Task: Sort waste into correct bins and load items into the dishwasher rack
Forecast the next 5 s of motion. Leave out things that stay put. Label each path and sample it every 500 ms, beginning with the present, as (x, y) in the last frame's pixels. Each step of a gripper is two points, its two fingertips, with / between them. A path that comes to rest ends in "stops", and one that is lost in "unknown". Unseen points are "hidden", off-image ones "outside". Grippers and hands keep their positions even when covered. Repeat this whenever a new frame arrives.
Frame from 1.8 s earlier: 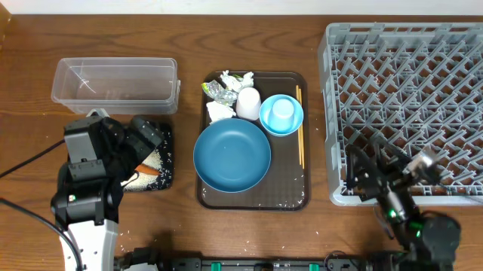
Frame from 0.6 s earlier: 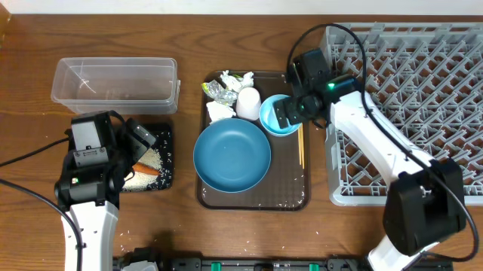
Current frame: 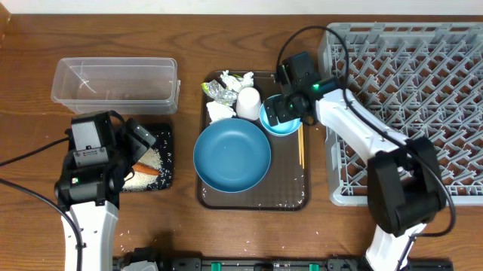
pale pink cup: (248, 103) (248, 103) (248, 103) (248, 103) (248, 103) (248, 103) (248, 103) (248, 103) (248, 103) (271, 82) (360, 47)
robot's right gripper: (267, 114)/(298, 105) (272, 114)/(288, 109) (306, 59)/(328, 56) outside outside (476, 76)/outside (320, 63)/(350, 67) (234, 96)/(268, 84) (236, 103)/(261, 96) (245, 89)/(267, 84) (387, 27)/(414, 35)

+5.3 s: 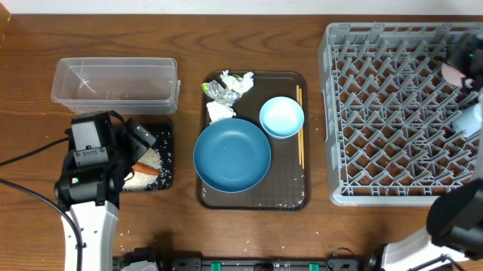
pale pink cup: (456, 74) (450, 91) (447, 99) (447, 99) (447, 99) (447, 99) hidden (447, 99) stops
small light blue bowl: (281, 117) (281, 117) (281, 117) (281, 117) (284, 114) (284, 113) (284, 113) (284, 113) (283, 115) (283, 115) (305, 103)
robot's right gripper: (461, 54)/outside (443, 67)/(475, 86) (348, 49)/(377, 55) (254, 100)/(277, 98) (262, 115)/(267, 115) (296, 67)/(296, 67) (370, 82)/(372, 83) (259, 96)/(293, 92) (252, 117)/(276, 113) (259, 115)/(266, 114) (262, 100)/(262, 100)

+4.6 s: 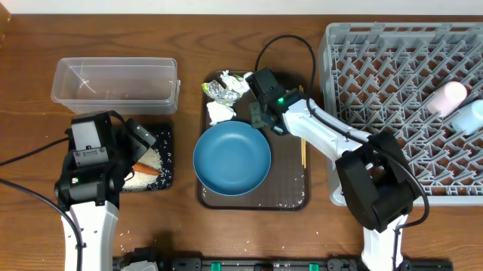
small light blue bowl: (283, 114) (313, 98) (365, 106) (421, 126) (429, 122) (438, 114) (436, 119) (440, 118) (440, 115) (438, 115) (436, 114)
robot's right gripper: (264, 113)/(264, 113) (268, 85)/(268, 85) (366, 100)/(366, 100) (408, 109)/(408, 109) (437, 112)/(437, 112) (440, 110)/(440, 110) (439, 113)/(439, 113) (441, 113)/(441, 113) (441, 111)/(441, 111) stops

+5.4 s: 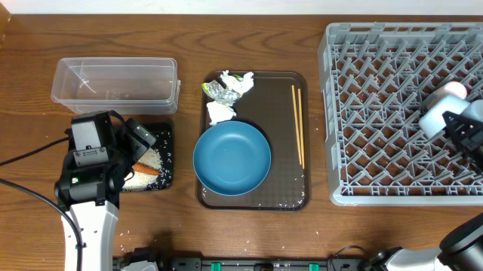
small light blue bowl: (443, 116) (446, 126) (452, 126) (455, 126) (453, 127) (452, 127) (452, 127) (451, 138) stops
robot's right gripper: (446, 114)/(446, 115) (460, 111)/(465, 138) (442, 103)/(457, 126) (317, 107)/(349, 111) (323, 93)/(364, 95) (470, 84)/(470, 84) (458, 104)/(458, 104) (462, 131)/(462, 131) (471, 120)/(472, 121) (278, 102)/(305, 92) (202, 176)/(223, 155)

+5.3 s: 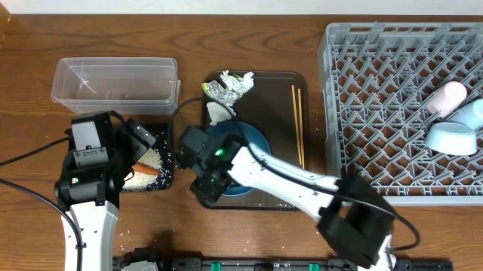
dark blue plate: (232, 158) (232, 158) (241, 159) (266, 115) (349, 36) (375, 17) (374, 18) (385, 22) (403, 39) (408, 59) (408, 62)
robot's right gripper: (202, 197)/(215, 180) (207, 191)/(216, 182) (213, 186)/(213, 185) (217, 145)/(217, 145) (346, 10)/(346, 10) outside (367, 3)/(367, 3) (399, 16)/(399, 16) (404, 22)/(416, 47) (426, 10)/(451, 34) (288, 56)/(324, 54)

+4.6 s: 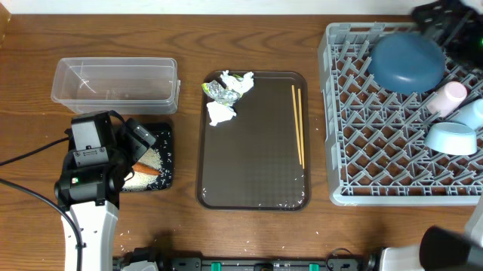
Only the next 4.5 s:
wooden chopstick: (297, 125) (297, 125) (297, 125) (297, 125) (285, 127) (308, 94) (340, 71) (368, 67) hidden hidden
robot's right gripper: (406, 13)/(435, 34) (268, 68)/(305, 64) (262, 103)/(293, 100) (267, 112)/(296, 109) (273, 111)/(286, 111) (285, 111)/(285, 111) (378, 30)/(378, 30) (347, 55)/(361, 55) (326, 66)/(354, 68) (271, 88)/(298, 85)

